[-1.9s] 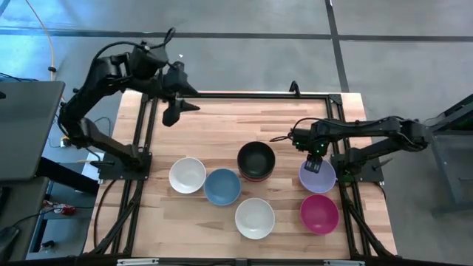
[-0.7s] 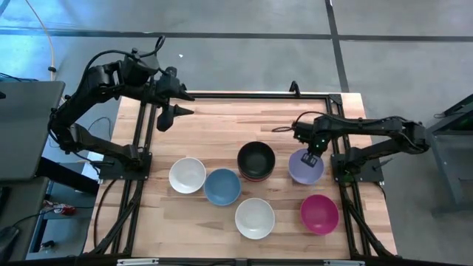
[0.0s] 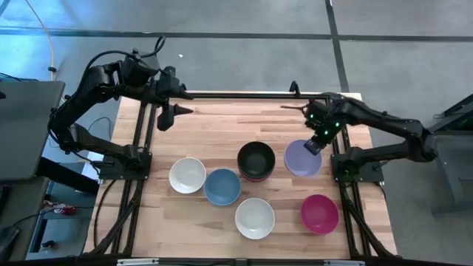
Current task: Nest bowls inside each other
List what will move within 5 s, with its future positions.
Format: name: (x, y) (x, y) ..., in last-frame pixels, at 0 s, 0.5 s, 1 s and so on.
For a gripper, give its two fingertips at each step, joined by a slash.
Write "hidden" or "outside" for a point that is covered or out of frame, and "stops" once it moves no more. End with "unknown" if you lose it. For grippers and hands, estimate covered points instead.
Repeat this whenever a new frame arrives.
lavender bowl: (303, 157) (282, 144) (258, 157) (256, 154) (256, 157) stops
robot's left gripper: (193, 100)/(193, 111) (186, 102)/(187, 113) (177, 102)/(178, 113) (170, 105)/(171, 116) (168, 105)/(169, 116) (169, 107)/(169, 118) (170, 110)/(171, 121) (176, 132)/(176, 141) (180, 143)/(181, 152) (182, 152)/(183, 160) (180, 158)/(182, 166)
robot's right gripper: (314, 148)/(314, 148) (293, 134)/(293, 134) (268, 143)/(268, 143) (265, 141)/(265, 141) (265, 143)/(265, 143) (267, 149)/(267, 149) (259, 142)/(262, 139) (250, 132)/(250, 127) (255, 135)/(253, 129) (268, 141)/(264, 134) (278, 139)/(274, 131)

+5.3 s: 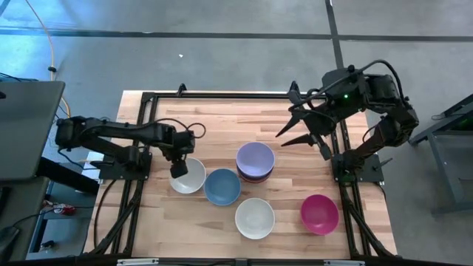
white bowl: (188, 175) (188, 176) (190, 172) (202, 154) (224, 149) (239, 147) (247, 148) (252, 149) (250, 152) (247, 154) (246, 154)
robot's left gripper: (181, 160)/(183, 168) (184, 163)/(184, 164) (187, 157)/(187, 157) (202, 134)/(202, 134) (225, 132)/(225, 132) (244, 129)/(244, 129) (251, 131)/(251, 131) (256, 134)/(256, 134) (253, 138)/(253, 138) (248, 138)/(248, 138) (247, 139)/(247, 139)
robot's right gripper: (282, 145)/(277, 138) (284, 150)/(279, 143) (284, 151)/(280, 143) (286, 145)/(282, 137) (294, 118)/(293, 110) (308, 122)/(307, 114) (318, 123)/(318, 116) (312, 128)/(312, 121) (310, 132)/(310, 125) (308, 133)/(308, 127) (307, 135)/(307, 128)

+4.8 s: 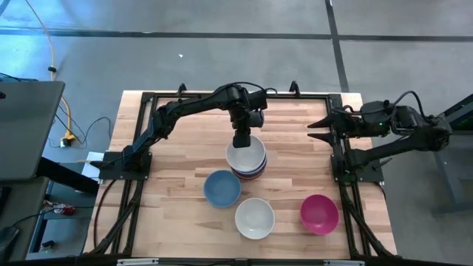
robot's left gripper: (246, 138)/(246, 138) (248, 138)/(248, 140) (251, 133)/(251, 139) (239, 134)/(238, 140) (230, 127)/(228, 134) (216, 126)/(213, 134) (210, 132)/(205, 141) (208, 137)/(202, 145) (208, 139)/(202, 147) (208, 139)/(203, 148) (211, 136)/(206, 145)
robot's right gripper: (307, 134)/(307, 128) (307, 135)/(307, 128) (305, 138)/(305, 131) (304, 141)/(304, 135) (307, 157)/(307, 151) (307, 173)/(308, 168) (317, 180)/(318, 175) (320, 191)/(320, 186) (317, 201)/(317, 195) (319, 200)/(319, 194) (320, 193)/(321, 187)

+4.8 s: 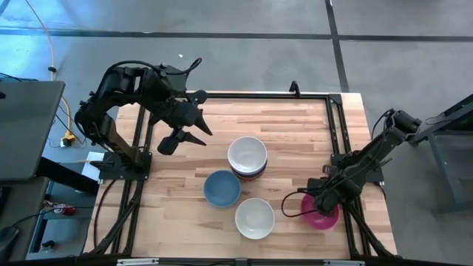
magenta bowl: (320, 210) (320, 210) (320, 210) (309, 194) (298, 179) (279, 161) (258, 148) (249, 149) stops
robot's left gripper: (211, 136)/(206, 145) (212, 138)/(207, 147) (215, 135)/(210, 143) (213, 132)/(208, 140) (208, 128)/(204, 136) (202, 118)/(199, 126) (179, 112)/(177, 121) (170, 116)/(168, 125) (174, 119)/(172, 128) stops
robot's right gripper: (320, 196)/(321, 190) (320, 195)/(321, 190) (321, 193)/(321, 193) (316, 190)/(316, 190) (307, 169)/(307, 169) (286, 142)/(286, 142) (260, 131)/(260, 131) (256, 134)/(256, 134) stops

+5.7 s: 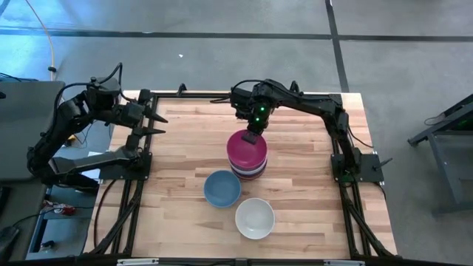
magenta bowl: (247, 149) (247, 151) (254, 157) (251, 153) stops
robot's left gripper: (169, 123)/(167, 132) (167, 126)/(165, 134) (166, 126)/(164, 134) (166, 126)/(164, 134) (166, 126)/(164, 134) (166, 126)/(164, 134) (166, 126)/(164, 134) (166, 126)/(164, 134) (183, 142)/(181, 149) (196, 158)/(194, 163) (205, 172)/(205, 177)
robot's right gripper: (254, 136)/(254, 136) (254, 137)/(254, 137) (261, 145)/(261, 145) (258, 139)/(258, 139) (255, 143)/(257, 139) (257, 137)/(259, 132) (256, 136)/(257, 136) (257, 136)/(257, 136) (258, 124)/(258, 118) (273, 127)/(270, 119) (275, 130)/(272, 122)

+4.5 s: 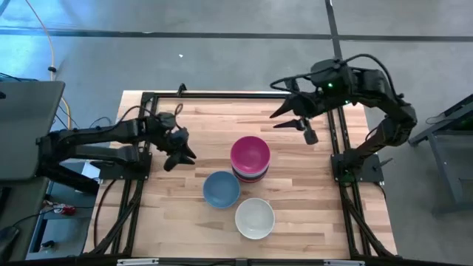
blue bowl: (221, 189) (221, 189) (221, 189) (219, 190) (214, 192) (211, 188) (209, 174) (223, 152) (243, 146) (248, 148) (248, 151)
robot's left gripper: (196, 158)/(194, 163) (205, 172)/(205, 177) (209, 177)/(210, 182) (209, 176)/(210, 180) (210, 177)/(210, 177) (210, 172)/(210, 172) (205, 158)/(205, 158) (219, 130)/(219, 130) (245, 125)/(245, 125) (247, 131)/(247, 131) (247, 135)/(247, 135)
robot's right gripper: (273, 127)/(270, 119) (275, 130)/(272, 122) (276, 132)/(273, 123) (277, 133)/(273, 125) (278, 135)/(275, 126) (279, 136)/(275, 128) (283, 138)/(279, 130) (289, 136)/(284, 128) (298, 137)/(294, 129) (302, 137)/(298, 129) (302, 137)/(298, 129)

